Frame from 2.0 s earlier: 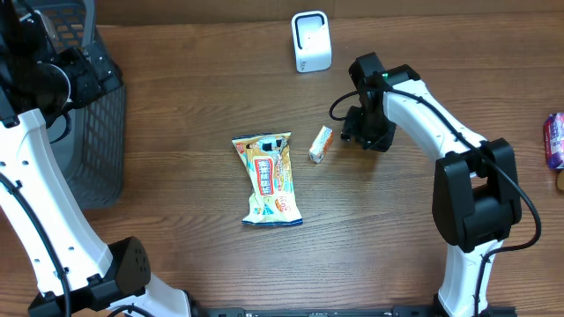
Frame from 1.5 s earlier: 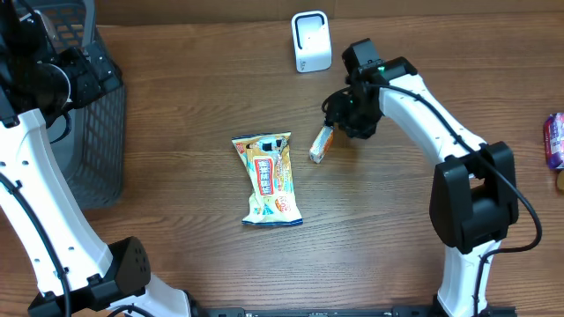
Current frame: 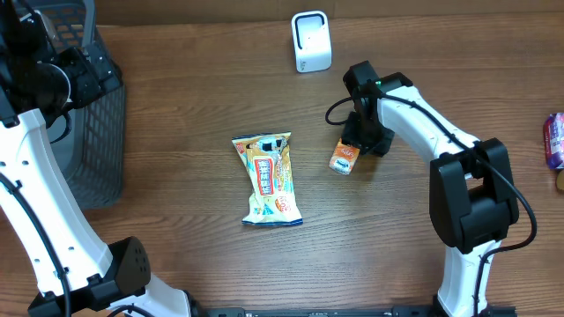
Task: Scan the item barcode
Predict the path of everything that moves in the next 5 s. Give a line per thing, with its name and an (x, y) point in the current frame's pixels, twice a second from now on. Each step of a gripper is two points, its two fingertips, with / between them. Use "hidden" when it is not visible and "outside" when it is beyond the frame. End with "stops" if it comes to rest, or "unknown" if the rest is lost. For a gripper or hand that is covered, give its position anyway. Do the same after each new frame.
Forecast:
small orange and white packet: (345, 156) (344, 158) (330, 151) (317, 143) (313, 123) (321, 82) (330, 41) hidden hidden hidden hidden
robot's right gripper: (350, 145)/(369, 151) (342, 154)/(353, 159) (336, 150)/(338, 151) (306, 137)/(306, 139) (305, 132)/(305, 134) (319, 65)/(320, 66) (349, 6)/(351, 7) (324, 40)/(327, 41) (326, 41)/(329, 40) (433, 35)/(436, 36) outside

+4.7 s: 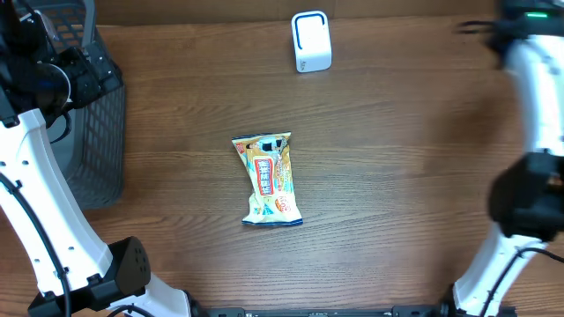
yellow snack bag: (269, 179) (269, 179) (269, 179) (269, 179) (269, 179) (270, 178) (274, 175) (289, 173) (295, 107) (317, 27) (313, 26)
robot's right gripper: (543, 60)/(545, 62) outside outside (550, 82)/outside (357, 89)/(387, 103) (251, 161)/(291, 149) (264, 175)/(293, 169) (281, 174)/(294, 172) (298, 102)/(298, 102) (322, 5)/(322, 5) (314, 36)/(314, 36)

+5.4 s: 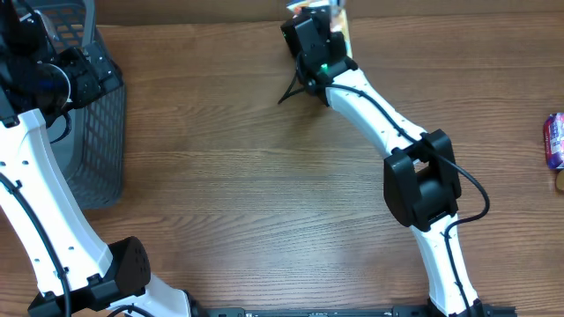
yellow snack bag: (323, 29) (479, 55) (549, 111) (555, 130) (558, 141) stops
robot's right gripper: (333, 42)/(333, 42) (514, 32)/(514, 32) outside outside (558, 76)/outside (465, 110)/(494, 132) (406, 172)/(456, 196) (402, 170)/(451, 193) (396, 158)/(443, 175) (394, 177)/(435, 175) (380, 190)/(420, 177)

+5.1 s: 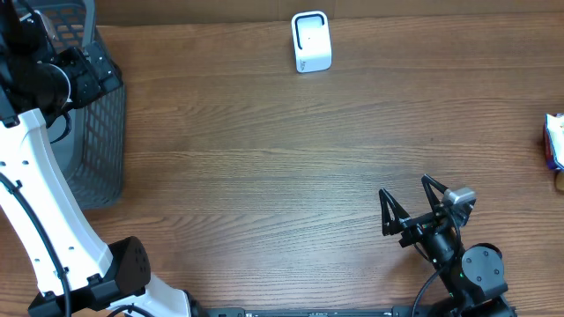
robot's left gripper: (64, 102)/(115, 73) (64, 102)/(115, 73) (64, 102)/(115, 73) (64, 102)/(115, 73) (64, 102)/(115, 73) (64, 102)/(115, 73) (54, 108)/(110, 78) (116, 106)/(177, 100) (137, 193)/(193, 190) (153, 173)/(206, 178) (157, 170)/(212, 178)
robot's right gripper: (382, 190)/(421, 177) (399, 182)/(442, 173) (398, 183)/(440, 174) (404, 181)/(447, 177) stops

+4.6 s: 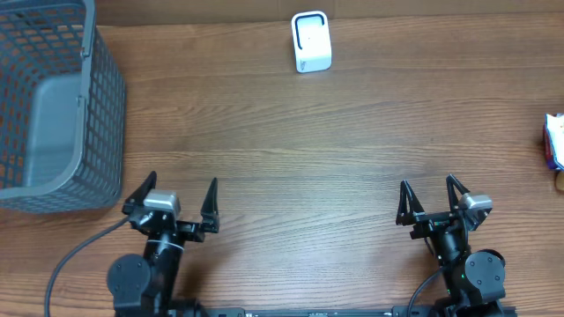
robot's left gripper: (157, 172)/(210, 178) (157, 170)/(212, 178) (168, 179)/(217, 184) (162, 185)/(209, 185) (150, 189)/(198, 183) stops
robot's right gripper: (404, 181)/(447, 176) (404, 181)/(447, 176) (404, 181)/(447, 176) (404, 181)/(447, 176) (404, 181)/(447, 176) (404, 181)/(447, 177) (404, 181)/(447, 177) (404, 181)/(447, 176) (426, 176)/(476, 176) stops

